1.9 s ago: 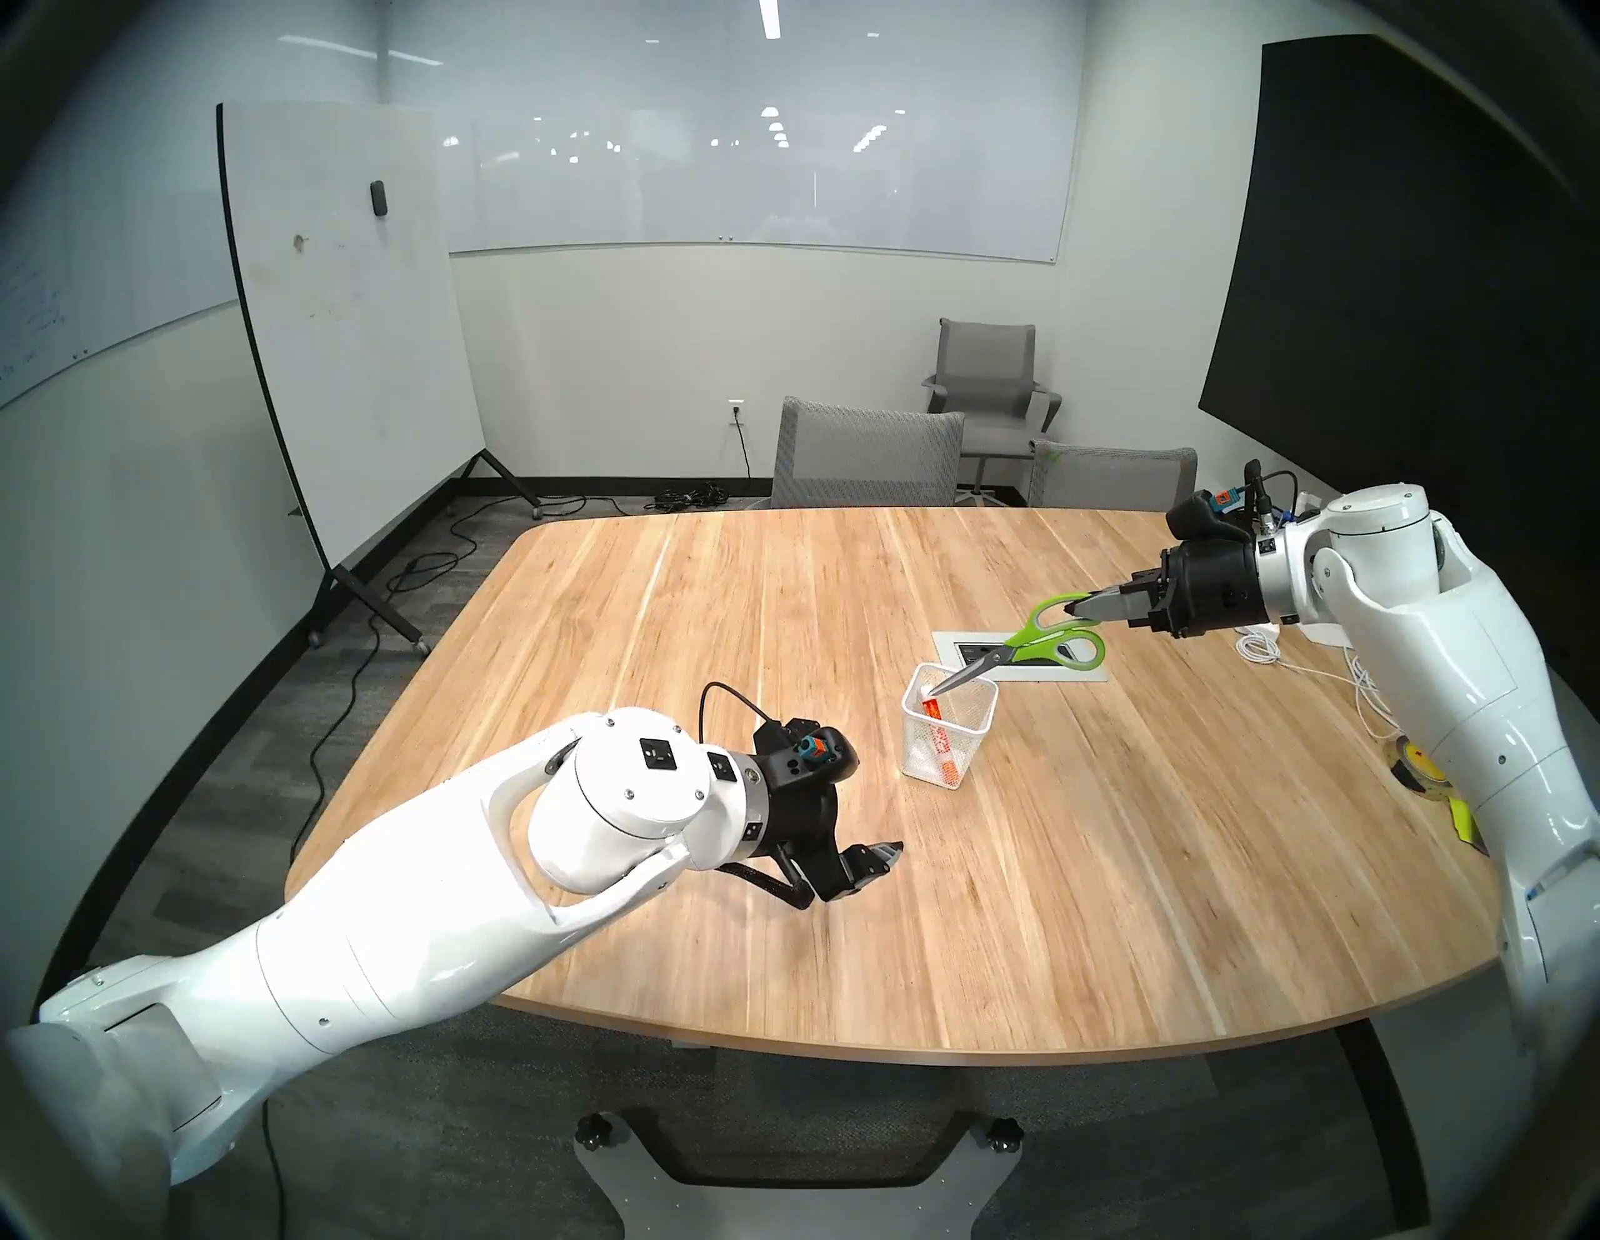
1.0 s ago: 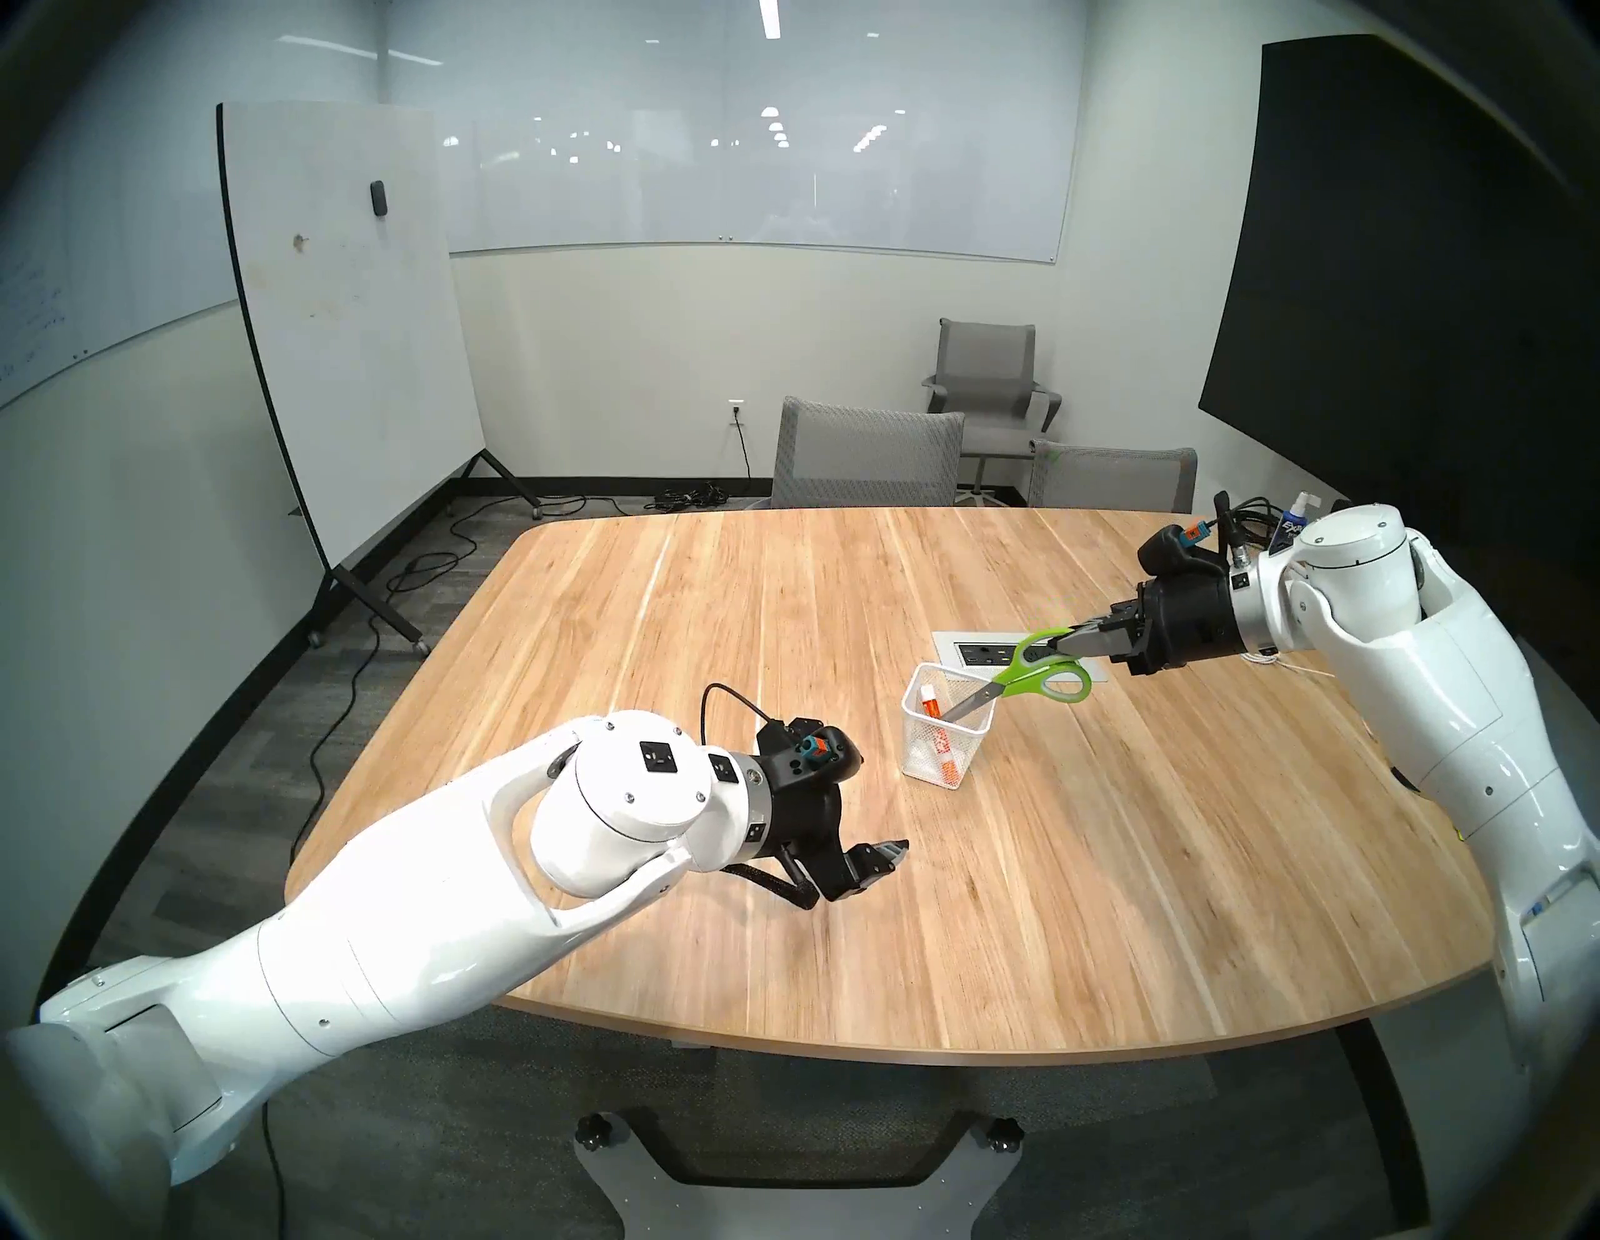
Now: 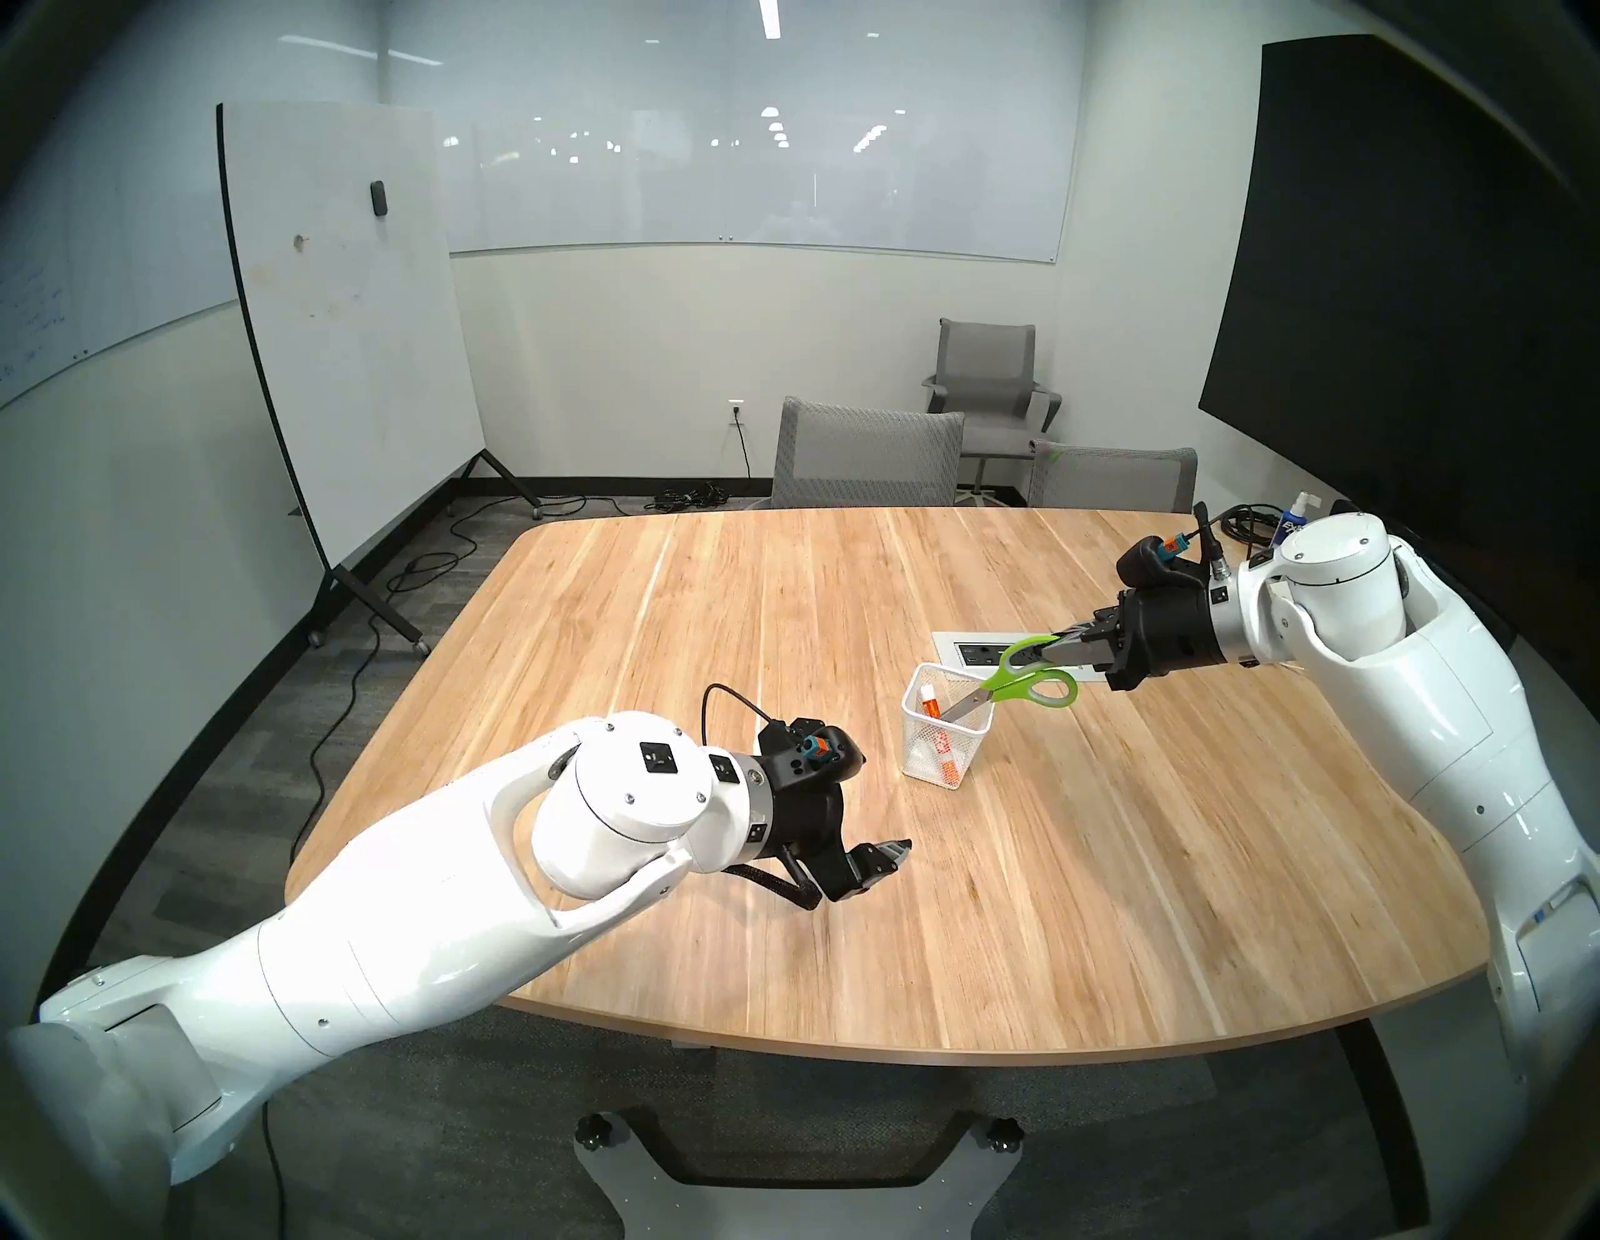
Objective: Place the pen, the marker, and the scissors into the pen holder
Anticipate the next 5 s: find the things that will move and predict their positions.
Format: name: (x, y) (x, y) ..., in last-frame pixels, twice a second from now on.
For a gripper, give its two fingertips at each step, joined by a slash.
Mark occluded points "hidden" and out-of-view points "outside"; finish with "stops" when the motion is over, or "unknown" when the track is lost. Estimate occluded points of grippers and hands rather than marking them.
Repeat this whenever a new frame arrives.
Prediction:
green-handled scissors: (1008, 685) (999, 689) (991, 692) (985, 696) (987, 701) (985, 709) stops
robot's left gripper: (868, 761)/(908, 837) (868, 760)/(909, 836) (869, 760)/(911, 836) (871, 760)/(913, 836) (871, 760)/(912, 836) (868, 760)/(910, 835) (868, 760)/(910, 836) (869, 760)/(910, 836) (842, 749)/(886, 823) (810, 749)/(856, 819) (769, 727)/(822, 791)
robot's right gripper: (1042, 650)/(1041, 651) (1026, 659)/(1025, 661) (1017, 659)/(1016, 661) (1012, 662)/(1011, 664) (1006, 664)/(1006, 666) (1008, 658)/(1000, 674) (1022, 636)/(996, 686) (1029, 629)/(1003, 679) (1055, 648)/(1036, 701) (1130, 686)/(1123, 737) (1157, 724)/(1157, 777)

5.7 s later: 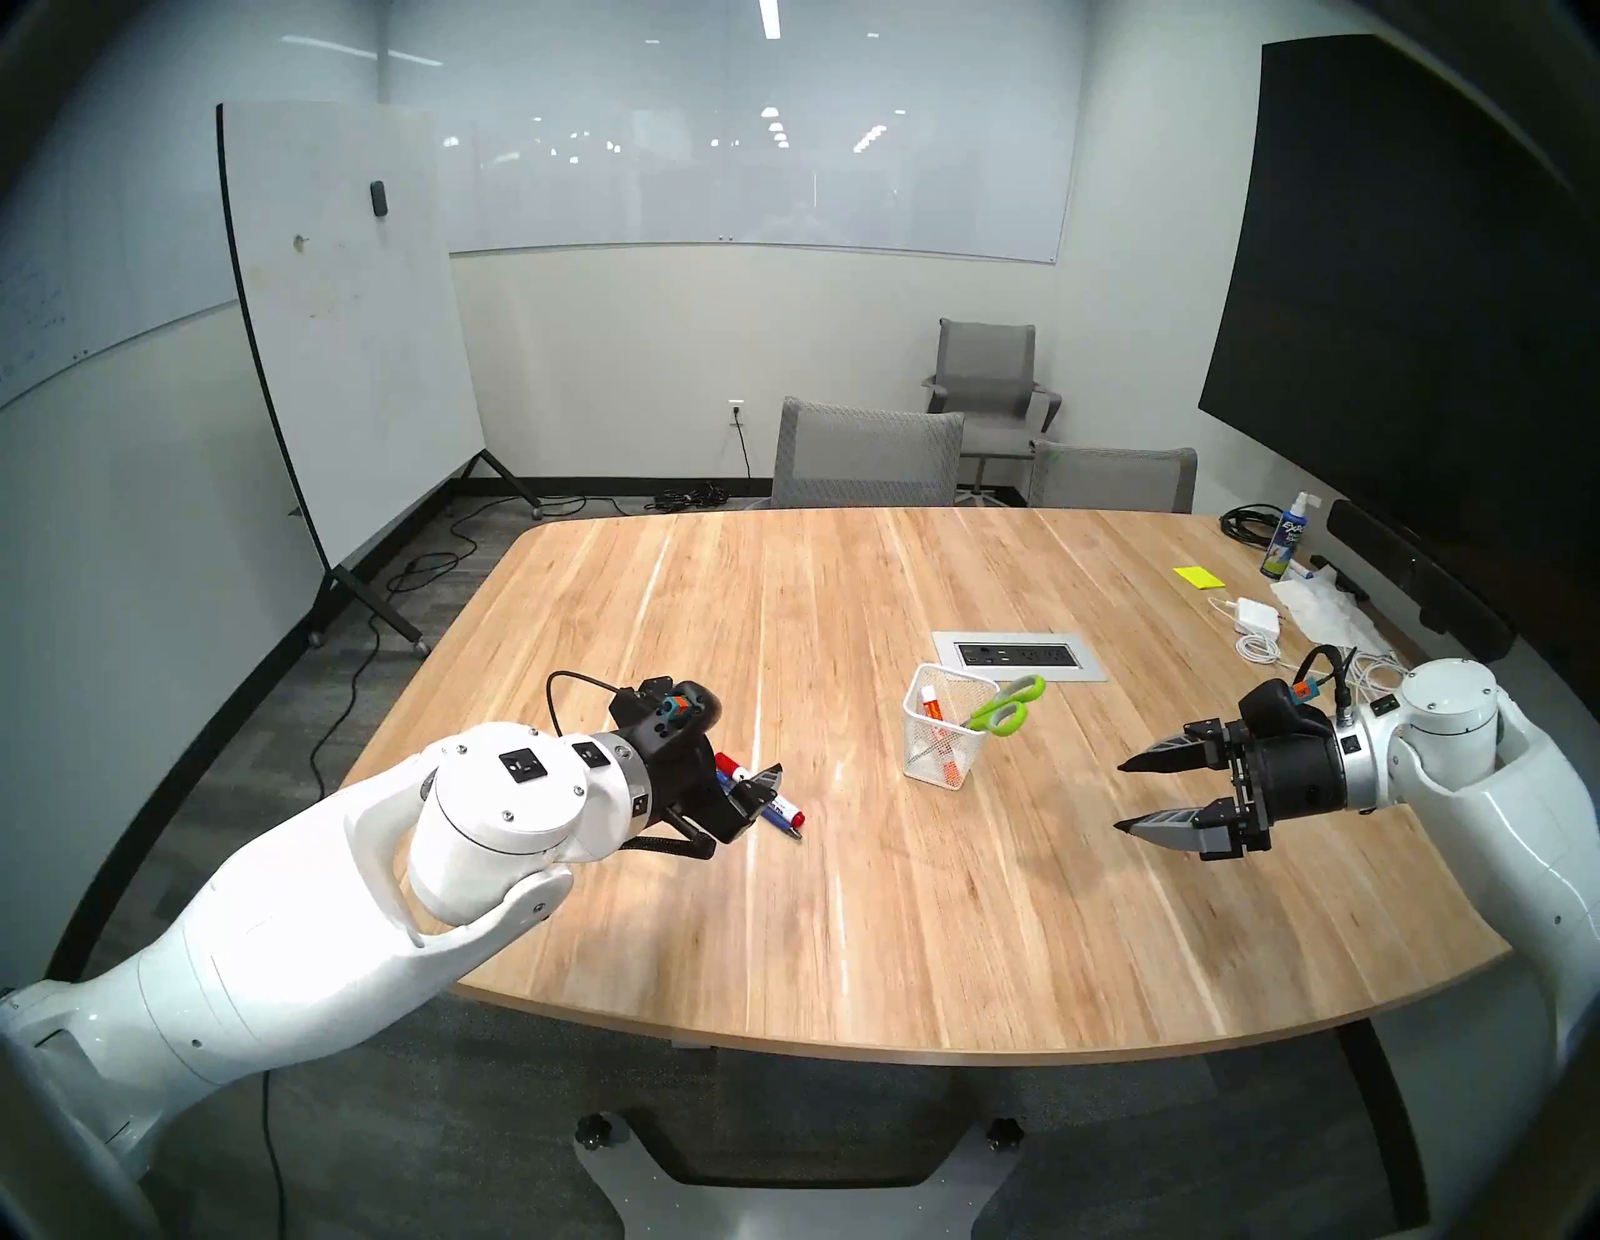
robot's left gripper: (721, 702)/(778, 762) (698, 694)/(757, 751) (690, 692)/(752, 749) (674, 698)/(737, 751) (653, 701)/(714, 746) (670, 737)/(720, 787) (674, 717)/(721, 764) (704, 719)/(753, 760) (729, 723)/(779, 759) (749, 729)/(802, 762) (759, 754)/(806, 796)

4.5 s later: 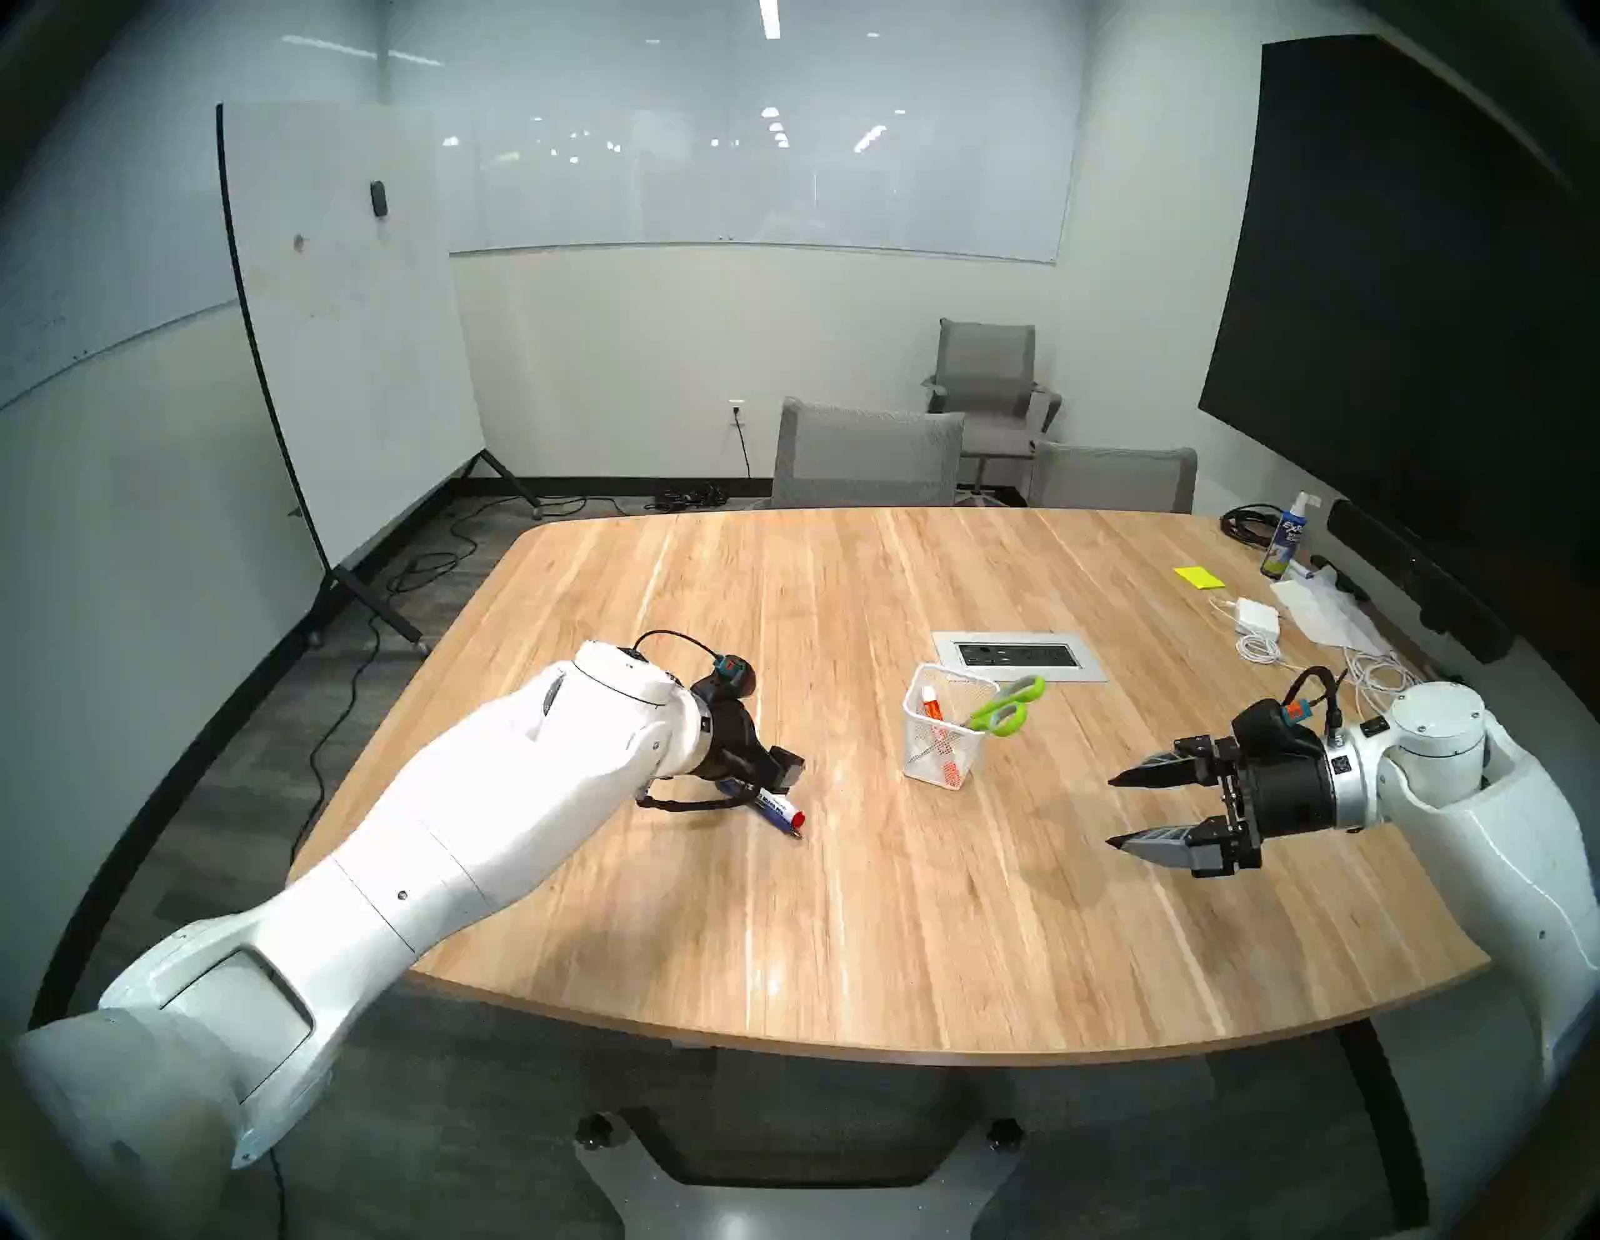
robot's left gripper: (749, 729)/(802, 762) (759, 754)/(806, 796) (727, 756)/(768, 801) (716, 744)/(753, 790) (732, 737)/(764, 786) (734, 745)/(760, 795) (749, 741)/(774, 792) (757, 741)/(784, 791) (754, 746)/(782, 794) (762, 758)/(777, 784) (765, 759)/(783, 791)

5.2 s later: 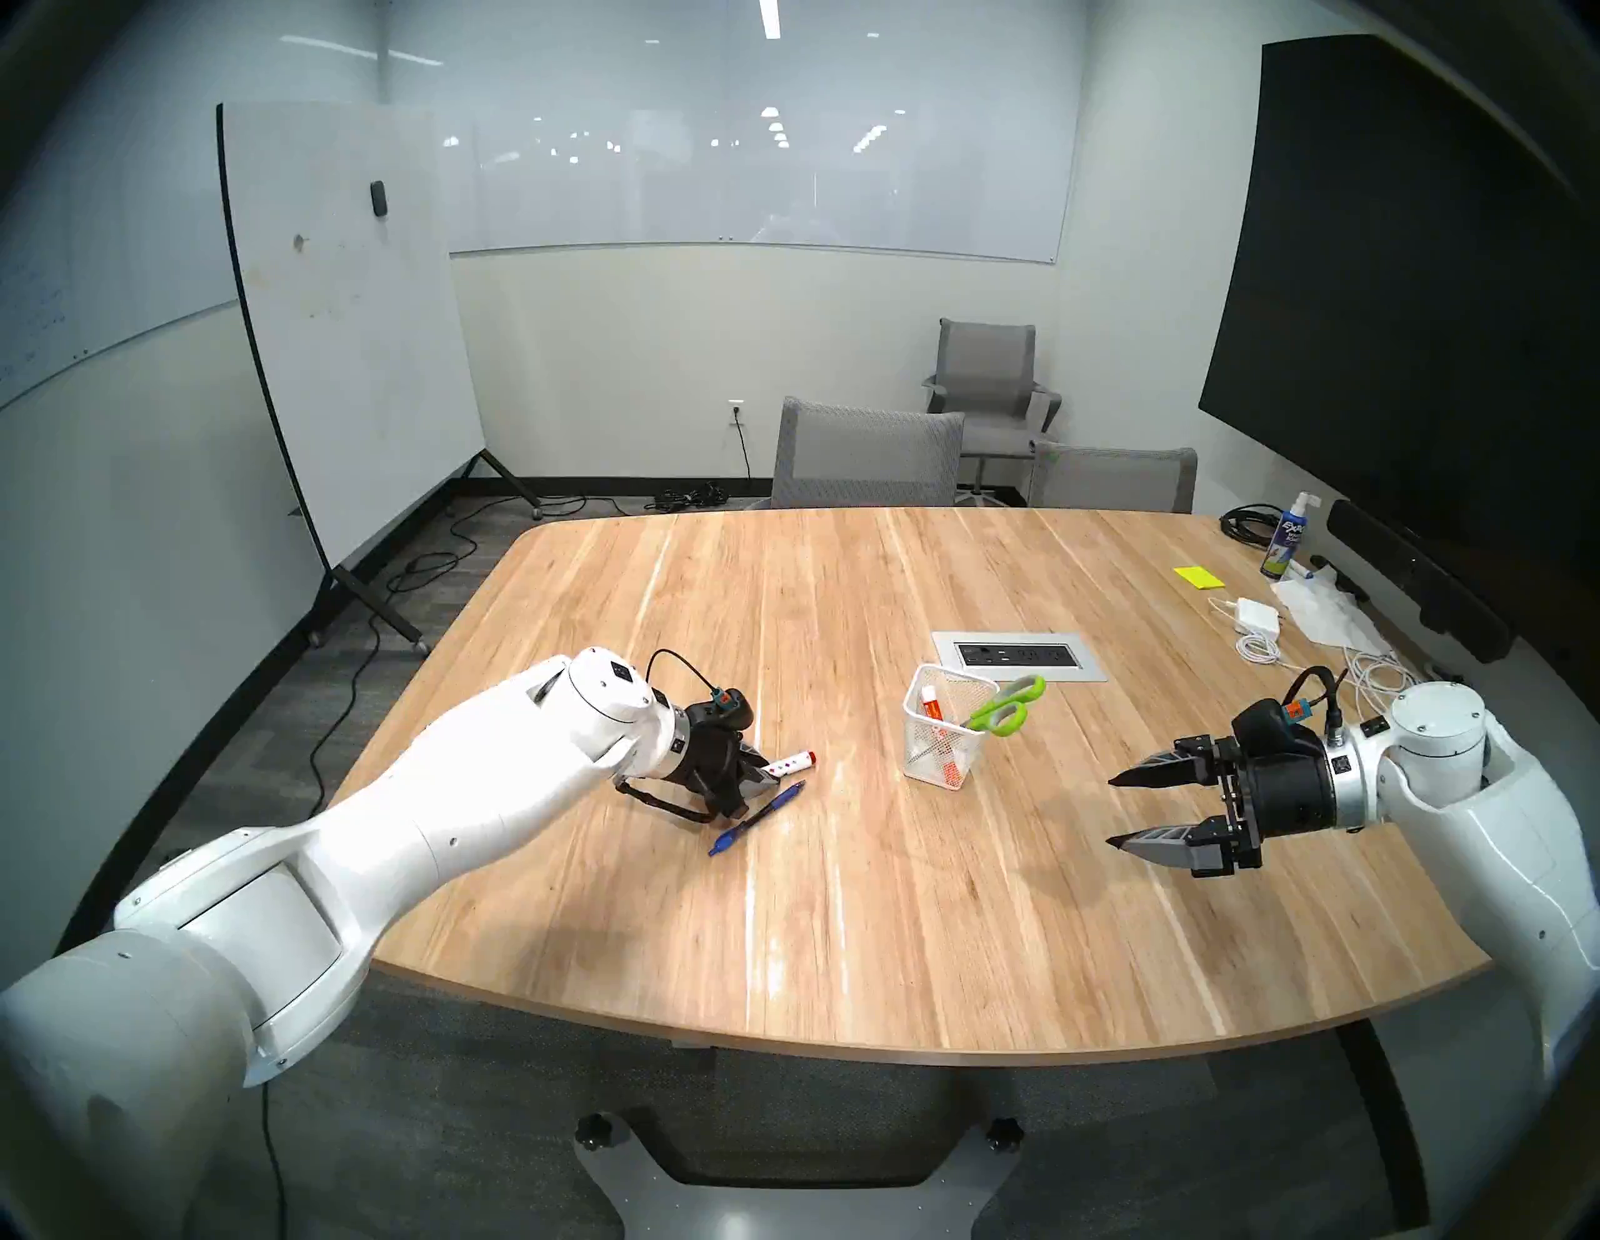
white marker with red cap: (765, 773) (770, 773) (767, 754) (781, 707) (804, 691) (837, 670) (872, 663) (910, 659) (940, 656) (956, 658) (975, 666)
robot's left gripper: (769, 764)/(780, 785) (774, 766)/(781, 781) (770, 753)/(776, 764) (780, 701)/(787, 712) (799, 689)/(806, 701) (835, 668)/(842, 680) (869, 659)/(876, 672) (914, 656)/(920, 669) (936, 651)/(943, 665) (952, 656)/(959, 669) (971, 663)/(979, 677)
robot's right gripper: (1114, 784)/(1114, 840) (1114, 784)/(1114, 840) (1115, 784)/(1114, 840) (1115, 784)/(1114, 840) (1114, 784)/(1114, 840) (1115, 784)/(1114, 840) (1115, 784)/(1114, 840) (1115, 784)/(1114, 840) (1102, 781)/(1100, 838) (1077, 785)/(1077, 787) (1061, 751)/(1060, 752)

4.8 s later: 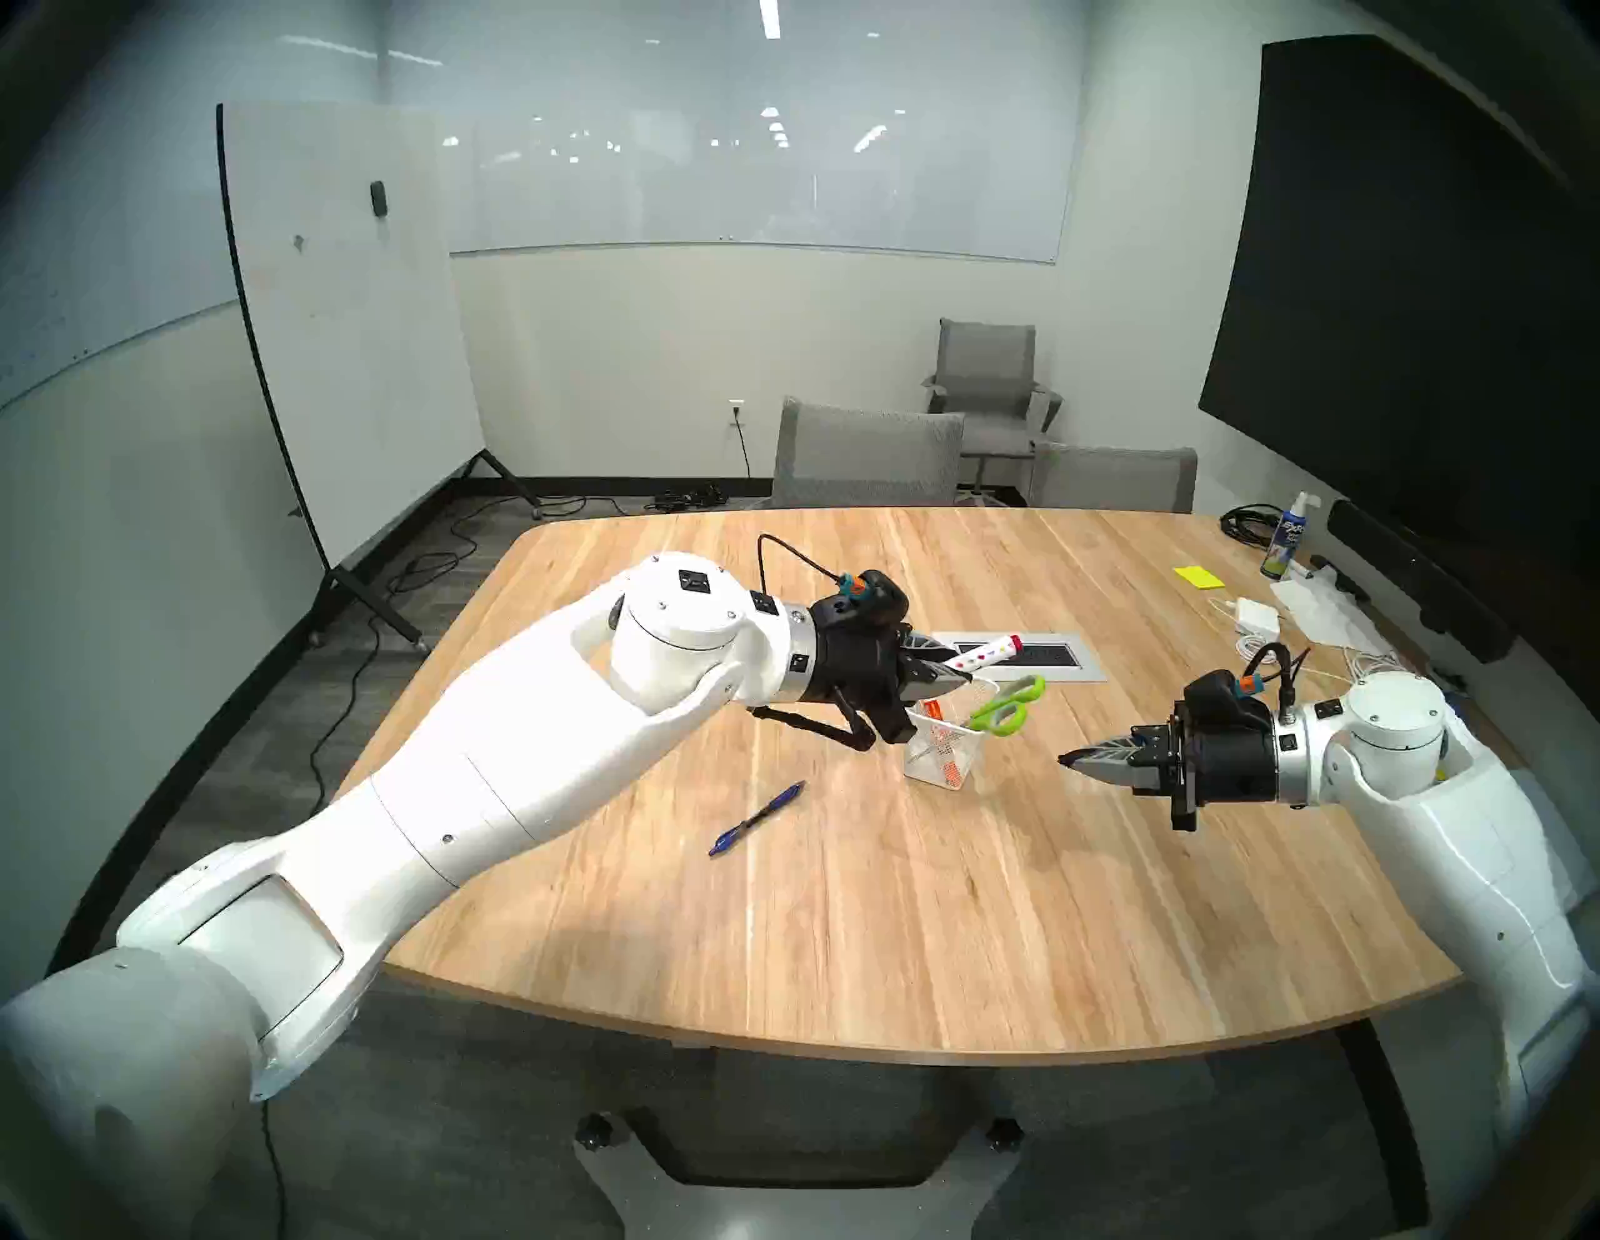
white marker with red cap: (965, 663) (987, 671) (998, 680) (1002, 690) (999, 692) (996, 690) (992, 685) stops
robot's left gripper: (962, 660)/(970, 674) (984, 668)/(992, 682) (996, 678)/(1003, 692) (997, 692)/(1005, 706) (994, 693)/(1002, 706) (993, 688)/(1001, 701) (990, 684)/(998, 697) (989, 685)/(996, 697) (991, 687)/(998, 699) (988, 685)/(995, 697) (979, 670)/(987, 682)
robot's right gripper: (1068, 761)/(1067, 763) (1052, 738)/(1051, 740) (1043, 708)/(1042, 710) (1036, 676)/(1035, 678) (1031, 664)/(1030, 666) (1033, 664)/(1032, 666) (1033, 672)/(1032, 674) (1038, 666)/(1037, 668) stops

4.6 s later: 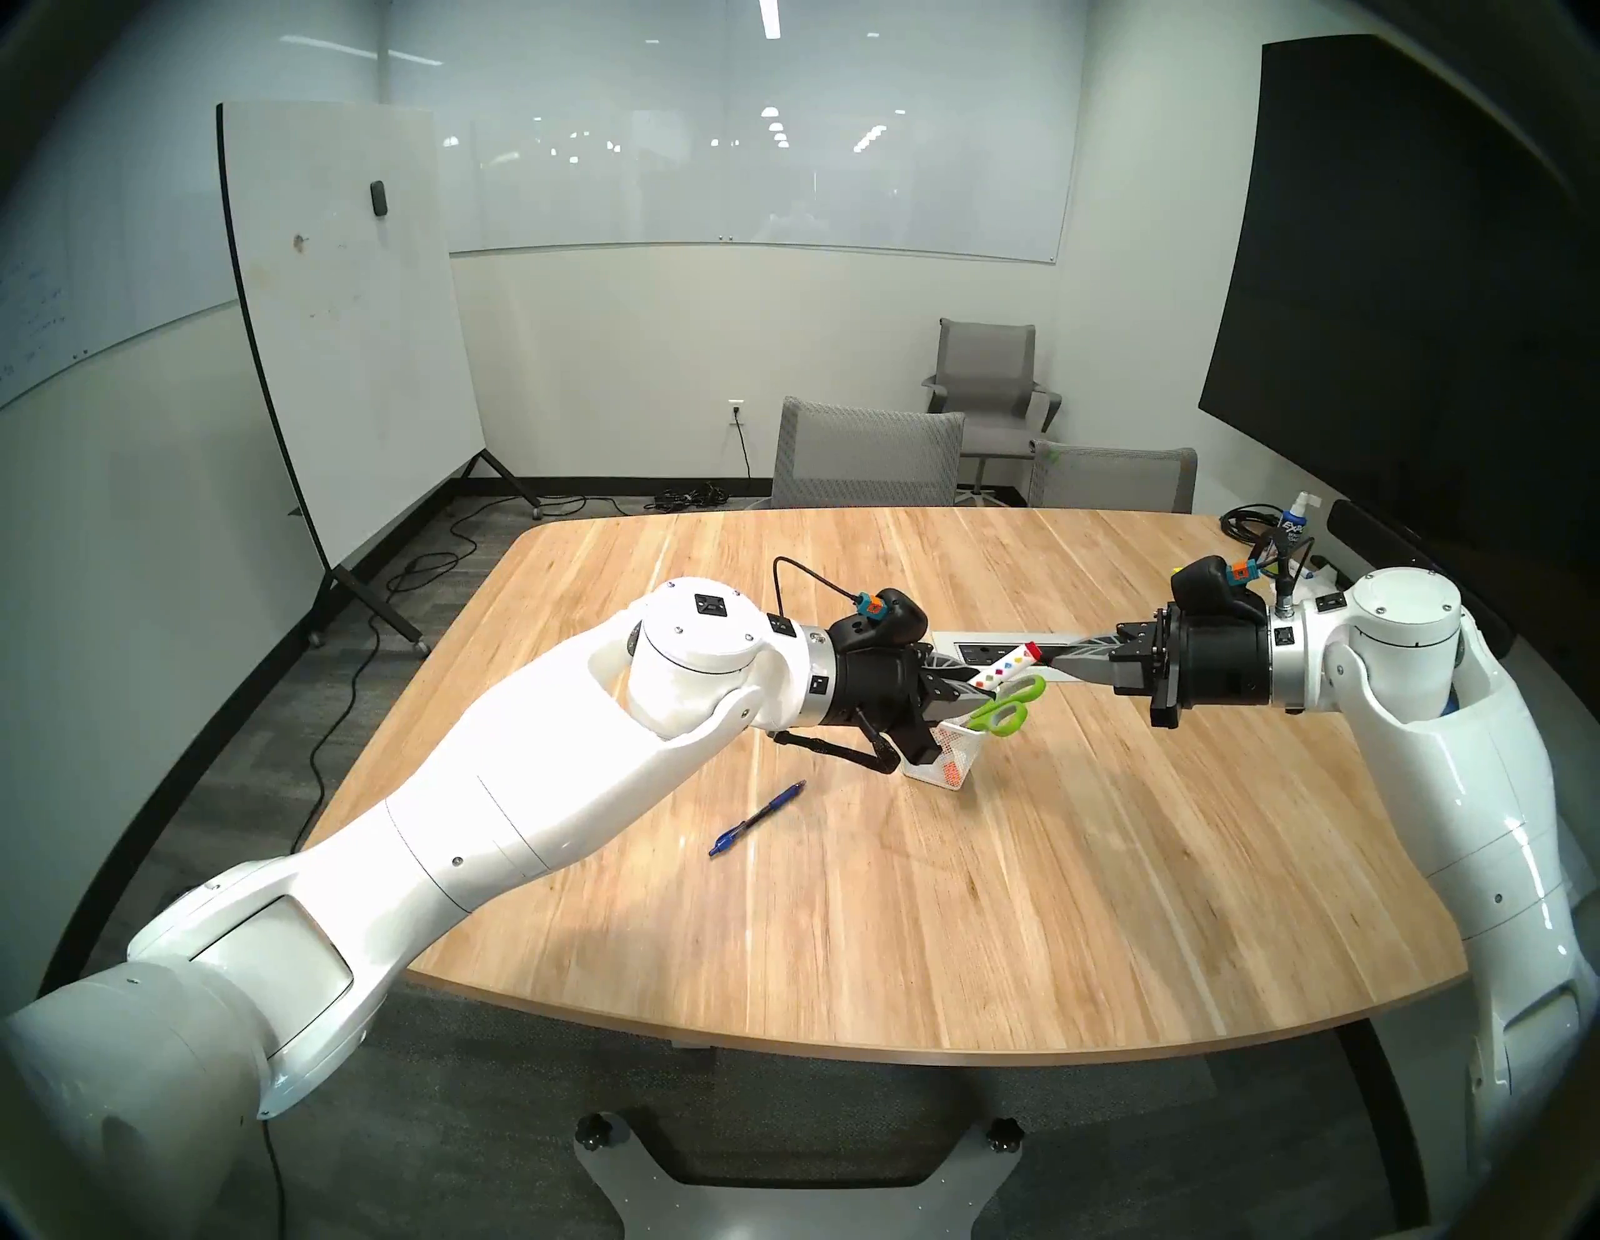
white marker with red cap: (988, 680) (985, 673) (984, 667) (995, 666) (1005, 668) (1005, 680) (1005, 691) (1003, 689) (980, 669) (951, 654) (950, 636)
robot's left gripper: (986, 680)/(993, 692) (978, 670)/(986, 682) (980, 669)/(987, 681) (990, 668)/(998, 680) (1003, 670)/(1011, 682) (1008, 679)/(1015, 691) (1014, 685)/(1021, 697) (1017, 684)/(1024, 696) (996, 660)/(1003, 672) (957, 650)/(965, 661) (961, 631)/(968, 643)
robot's right gripper: (1049, 660)/(1048, 662) (1046, 665)/(1046, 667) (1044, 665)/(1043, 667) (1037, 664)/(1036, 666) (1033, 664)/(1032, 666) (1034, 666)/(1034, 668) (1035, 666)/(1034, 668) (1037, 665)/(1036, 667) (1043, 664)/(1042, 666) (1069, 677)/(1069, 679) (1123, 712)/(1123, 714)

